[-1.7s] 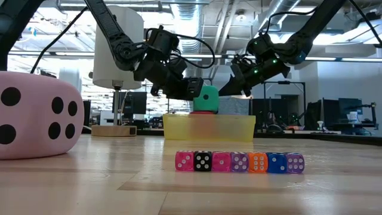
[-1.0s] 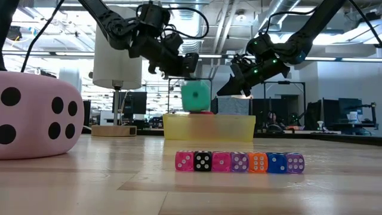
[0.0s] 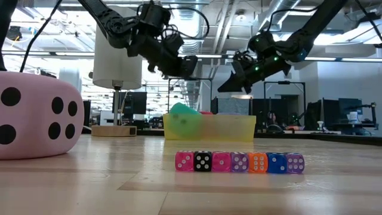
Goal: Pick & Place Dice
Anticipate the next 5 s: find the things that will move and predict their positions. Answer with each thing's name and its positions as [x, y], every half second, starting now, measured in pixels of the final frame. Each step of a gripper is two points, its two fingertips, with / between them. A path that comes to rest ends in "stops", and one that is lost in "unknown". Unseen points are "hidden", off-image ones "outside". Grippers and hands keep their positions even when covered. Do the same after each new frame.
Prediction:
robot's left gripper: [188, 75]/[188, 75] [191, 59]/[192, 59] [185, 74]/[185, 74] [170, 91]/[170, 91] [168, 100]/[168, 100] [169, 101]/[169, 101] [171, 108]/[171, 108] [173, 108]/[173, 108] [173, 109]/[173, 109] [169, 98]/[169, 98] [159, 68]/[159, 68]
robot's right gripper: [217, 90]/[217, 90] [223, 74]/[223, 74] [209, 79]/[209, 79] [201, 99]/[201, 99] [209, 107]/[209, 107] [208, 107]/[208, 107] [205, 119]/[205, 119] [200, 113]/[200, 113] [199, 112]/[199, 112] [208, 99]/[208, 99] [226, 74]/[226, 74]

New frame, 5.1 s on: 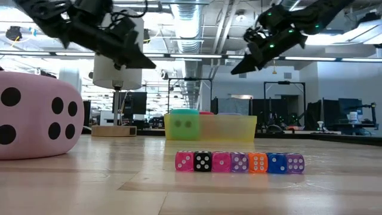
robot's left gripper: [155, 66]/[155, 66] [139, 66]/[139, 66] stops
robot's right gripper: [230, 73]/[230, 73] [243, 66]/[243, 66] [241, 66]/[241, 66] [240, 67]/[240, 67] stops

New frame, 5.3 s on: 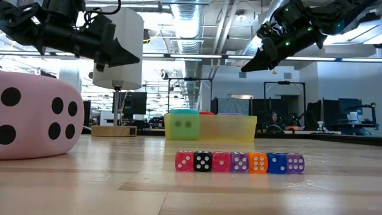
robot's left gripper: [139, 60]/[139, 60] [146, 46]/[146, 46] [147, 62]/[147, 62] [146, 55]/[146, 55] [102, 45]/[102, 45] [99, 43]/[94, 38] [107, 53]/[81, 24] [90, 69]/[59, 35] [72, 88]/[32, 58] [77, 88]/[42, 60] [81, 77]/[46, 39]
robot's right gripper: [240, 70]/[240, 70] [242, 74]/[242, 74] [245, 78]/[245, 78] stops

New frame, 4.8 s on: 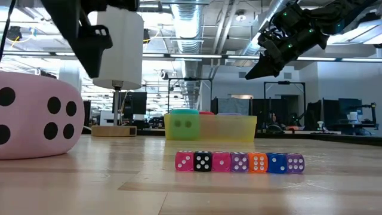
pink foam die: [29, 115] [29, 115] [33, 108] [30, 112] [27, 115] [27, 116] [27, 116] [38, 107] [53, 95] [167, 71] [211, 54]
robot's left gripper: [92, 75]/[67, 39] [70, 81]/[31, 48] [61, 95]/[9, 79] [63, 94]/[12, 73] [77, 87]/[28, 70] [64, 94]/[3, 76] [58, 98]/outside [58, 110]/outside [96, 87]/[46, 61] [169, 61]/[170, 56] [200, 46]/[215, 38]

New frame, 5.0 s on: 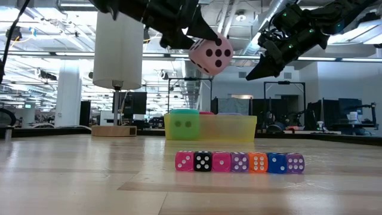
pink foam die: [211, 54] [204, 63] [204, 63] [205, 59] [207, 72] [215, 88] [215, 95] [215, 98] [215, 103] [215, 110] [215, 112]
robot's left gripper: [200, 46]/[215, 38] [194, 57]/[208, 50] [194, 57]/[208, 51] [195, 52]/[208, 45] [199, 68]/[210, 58] [208, 79]/[218, 69] [209, 92]/[219, 86] [210, 91]/[219, 86] [209, 98]/[218, 93] [210, 100]/[218, 96] [211, 103]/[220, 99]
robot's right gripper: [245, 79]/[245, 79] [243, 75]/[243, 75] [243, 75]/[243, 75] [243, 75]/[243, 75] [240, 70]/[240, 70] [240, 70]/[240, 70] [236, 77]/[236, 77] [227, 79]/[227, 79] [227, 77]/[227, 77] [223, 73]/[223, 73] [216, 88]/[216, 88]

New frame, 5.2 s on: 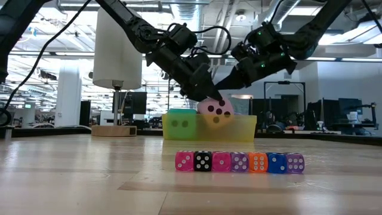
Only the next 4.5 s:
pink foam die: [215, 112] [216, 110] [213, 109] [217, 105] [213, 119] [212, 125] stops
robot's left gripper: [211, 103]/[220, 98] [212, 101]/[221, 97] [213, 100]/[222, 96] [217, 95]/[225, 91] [217, 96]/[225, 92] [215, 82]/[224, 77] [212, 79]/[219, 74] [211, 75]/[219, 68] [190, 61]/[196, 49] [173, 34]/[176, 16]
robot's right gripper: [212, 87]/[212, 87] [212, 87]/[212, 87] [215, 92]/[215, 92] [213, 87]/[213, 87] [209, 110]/[209, 110] [215, 88]/[215, 88] [224, 85]/[224, 85] stops

